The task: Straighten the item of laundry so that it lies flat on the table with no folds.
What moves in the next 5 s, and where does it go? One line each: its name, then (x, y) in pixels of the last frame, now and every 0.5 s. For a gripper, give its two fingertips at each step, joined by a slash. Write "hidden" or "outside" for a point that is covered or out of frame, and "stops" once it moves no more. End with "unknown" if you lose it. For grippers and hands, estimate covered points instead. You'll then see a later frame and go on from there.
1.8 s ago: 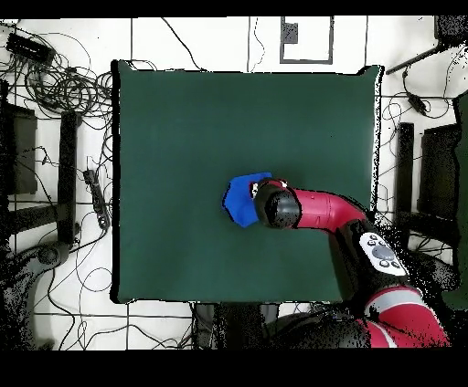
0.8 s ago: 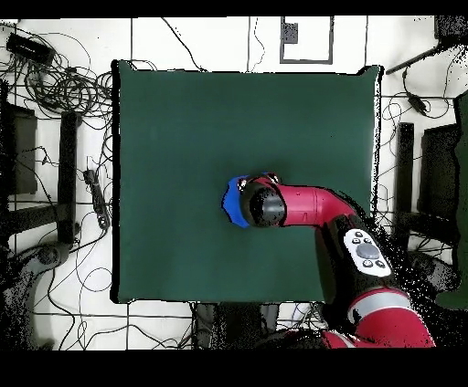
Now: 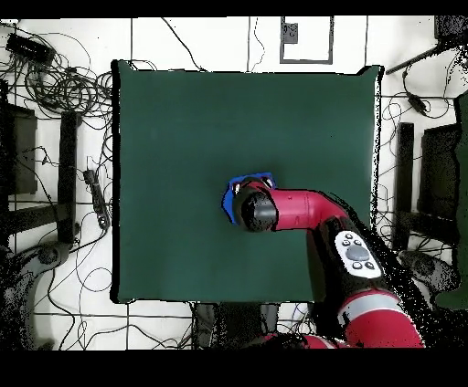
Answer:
gripper: (246, 183)/(260, 180) (240, 182)/(253, 180) (249, 182)/(263, 179) (258, 182)/(272, 180) (262, 183)/(275, 181) (265, 181)/(279, 180) stops

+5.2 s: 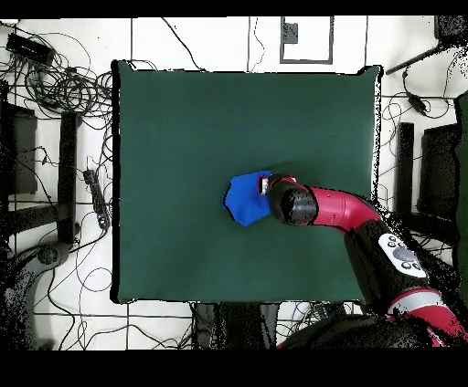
blue cloth: (251, 196) (251, 196) (250, 197) (247, 199) (247, 200) (246, 200) (246, 200) (245, 200) (241, 200) (236, 199) (236, 200)
gripper: (265, 178)/(278, 177) (265, 178)/(278, 177) (261, 180)/(274, 179) (258, 182)/(271, 181) (258, 182)/(271, 181) (263, 182)/(264, 182) (263, 182)/(263, 182) (265, 182)/(265, 182) (250, 184)/(250, 184) (232, 192)/(232, 192) (228, 195)/(228, 195)

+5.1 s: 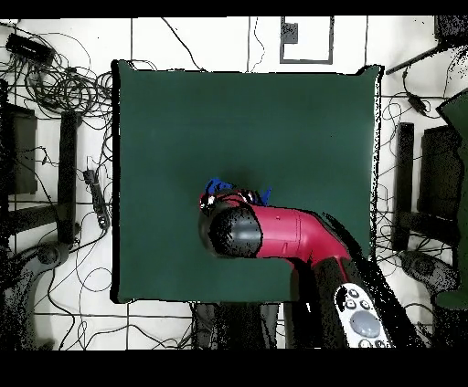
blue cloth: (235, 200) (235, 198) (235, 197) (236, 197) (239, 185) (245, 159) (255, 132) (261, 116) (265, 104) (263, 103) (259, 106)
gripper: (229, 195)/(229, 195) (231, 191)/(231, 191) (230, 191)/(230, 191) (230, 191)/(230, 191) (232, 181)/(232, 181) (242, 148)/(242, 148) (256, 119)/(256, 119) (265, 101)/(265, 101) (267, 89)/(267, 89) (263, 91)/(263, 91) (251, 98)/(251, 98)

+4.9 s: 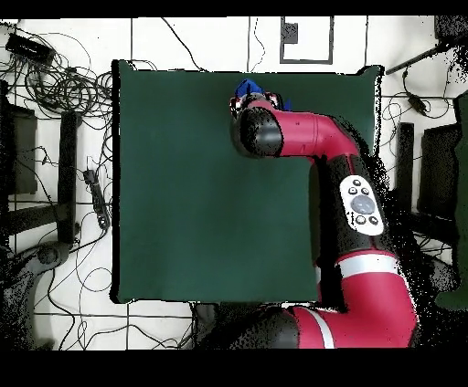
blue cloth: (260, 105) (251, 116) (241, 130) (238, 136) (238, 139) (234, 141) (229, 142) (224, 156) (228, 170) (233, 175) (235, 185)
gripper: (254, 96)/(254, 96) (236, 112)/(236, 112) (219, 129)/(219, 129) (226, 131)/(226, 131) (225, 133)/(225, 133) (214, 142)/(214, 142) (210, 155)/(210, 155) (213, 174)/(213, 174) (215, 189)/(215, 189) (217, 192)/(217, 192) (220, 205)/(221, 205)

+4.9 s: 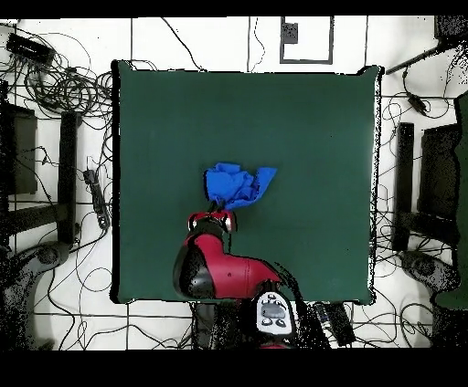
blue cloth: (235, 185) (233, 185) (233, 185) (233, 184) (235, 178) (236, 174) (236, 173) (236, 173) (236, 173) (236, 173) (233, 176)
gripper: (220, 202)/(220, 202) (212, 210)/(226, 210) (213, 213)/(228, 213) (214, 215)/(228, 215) (215, 188)/(230, 188) (216, 157)/(232, 157) (217, 144)/(233, 144) (224, 137)/(240, 137) (244, 139)/(259, 141) (246, 150)/(260, 152) (230, 165)/(244, 166)

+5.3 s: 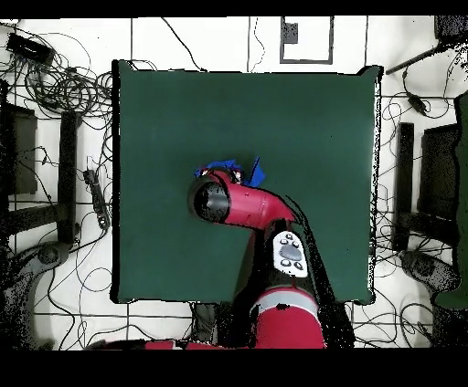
blue cloth: (229, 180) (227, 183) (227, 183) (225, 186) (223, 189) (222, 191) (220, 193) (216, 195) stops
gripper: (219, 171)/(233, 172) (211, 175)/(226, 175) (210, 173)/(224, 173) (209, 180)/(223, 181) (202, 192)/(216, 192) (199, 194)/(213, 195) (187, 198)/(202, 199) (176, 214)/(190, 217) (162, 238)/(176, 242) (167, 231)/(181, 236) (192, 191)/(206, 197)

